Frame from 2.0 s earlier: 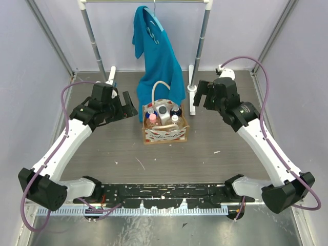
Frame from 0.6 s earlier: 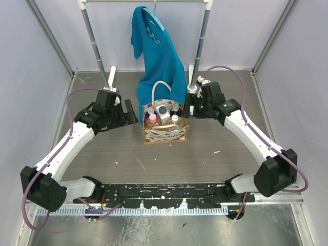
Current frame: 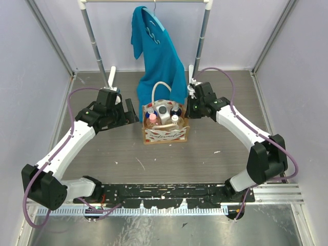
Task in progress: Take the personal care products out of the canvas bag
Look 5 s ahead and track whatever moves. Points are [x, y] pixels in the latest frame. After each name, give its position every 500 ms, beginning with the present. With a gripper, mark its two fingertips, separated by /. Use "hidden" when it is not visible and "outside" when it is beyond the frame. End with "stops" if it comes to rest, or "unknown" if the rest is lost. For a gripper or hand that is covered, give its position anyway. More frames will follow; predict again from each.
canvas bag with rope handles: [166, 125] [166, 135] [166, 138] stops
white bottle with dark cap: [164, 116] [166, 128] [168, 132] [169, 133] [169, 134] [169, 134] [180, 113] [204, 110] [213, 132] [210, 135] [210, 135]
peach bottle with pink cap: [153, 125] [152, 130] [153, 132] stops
orange pump bottle with navy top: [176, 114] [176, 134] [179, 138] stops
orange pump bottle with blue top: [151, 116] [157, 122] [159, 125] stops
clear bottle with white cap: [174, 125] [169, 140] [171, 145] stops
robot's left gripper: [122, 124]/[138, 120] [119, 120]/[136, 116] [123, 118]/[139, 114] [121, 119]/[138, 115] [121, 119]/[137, 115] [120, 119]/[137, 115] [120, 119]/[136, 114] [130, 113]/[145, 111] [145, 117]/[160, 119] [151, 122]/[164, 126] [147, 119]/[161, 125]
robot's right gripper: [185, 116]/[187, 116] [183, 138]/[183, 138] [178, 130]/[190, 127] [166, 124]/[176, 121] [163, 128]/[177, 124] [163, 131]/[173, 129] [165, 99]/[177, 97] [206, 101]/[218, 101] [208, 125]/[218, 125] [205, 129]/[215, 129] [205, 129]/[215, 129]

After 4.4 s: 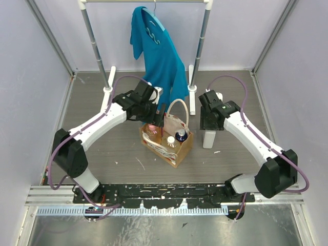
peach bottle with pink cap: [154, 133] [154, 133] [154, 133] [154, 133] [153, 133] [153, 133] [152, 133] [151, 129] [145, 115] [122, 116] [124, 134]
robot's left gripper: [150, 122]/[163, 125] [149, 121]/[163, 127] [145, 115]/[160, 121] [152, 123]/[161, 127] [148, 128]/[156, 131] [147, 128]/[152, 130] [147, 125]/[154, 128] [148, 122]/[152, 124] [138, 103]/[143, 105] [118, 102]/[123, 103] [120, 122]/[126, 123]
robot's right gripper: [205, 128]/[216, 129] [205, 129]/[215, 129] [205, 129]/[215, 129] [206, 129]/[216, 129] [206, 130]/[217, 130] [205, 118]/[222, 118] [199, 122]/[216, 121] [181, 131]/[195, 127] [172, 135]/[185, 130] [175, 126]/[181, 124] [174, 125]/[185, 121]

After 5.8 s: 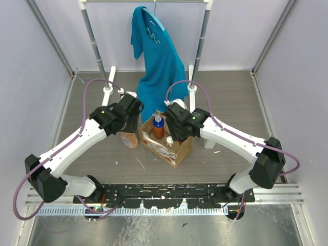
orange pump bottle with navy top: [181, 140] [180, 140] [189, 133] [202, 122] [216, 110] [213, 112] [209, 117] [207, 121] stops
orange pump bottle with blue top: [158, 127] [158, 127] [158, 127] [159, 127] [159, 127] [159, 126] [160, 125] [154, 113] [136, 103] [125, 118] [128, 125]
robot's left gripper: [121, 126]/[133, 127] [116, 121]/[136, 123] [133, 110]/[152, 113] [148, 120]/[164, 124] [150, 124]/[165, 129] [153, 124]/[168, 129] [156, 124]/[166, 126] [152, 111]/[163, 114] [123, 93]/[135, 93] [121, 117]/[132, 117] [121, 118]/[137, 117]
robot's right gripper: [176, 137]/[187, 132] [175, 140]/[187, 135] [173, 119]/[186, 115] [201, 95]/[216, 93] [212, 105]/[225, 105] [208, 106]/[221, 106] [206, 112]/[218, 112] [202, 115]/[218, 115] [177, 102]/[196, 97] [168, 137]/[184, 129] [163, 141]/[179, 133]

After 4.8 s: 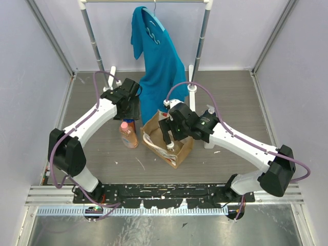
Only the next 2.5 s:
clear bottle with white cap: [171, 149] [172, 148] [172, 148] [189, 110] [197, 108] [195, 120]
robot's left gripper: [122, 119]/[136, 118] [121, 117]/[137, 116] [116, 109]/[134, 108] [110, 104]/[129, 102] [110, 105]/[129, 103] [111, 107]/[130, 105]
robot's right gripper: [164, 139]/[180, 132] [163, 145]/[178, 137] [167, 145]/[176, 138] [182, 91]/[196, 87] [192, 99]/[204, 97] [187, 114]/[197, 111]

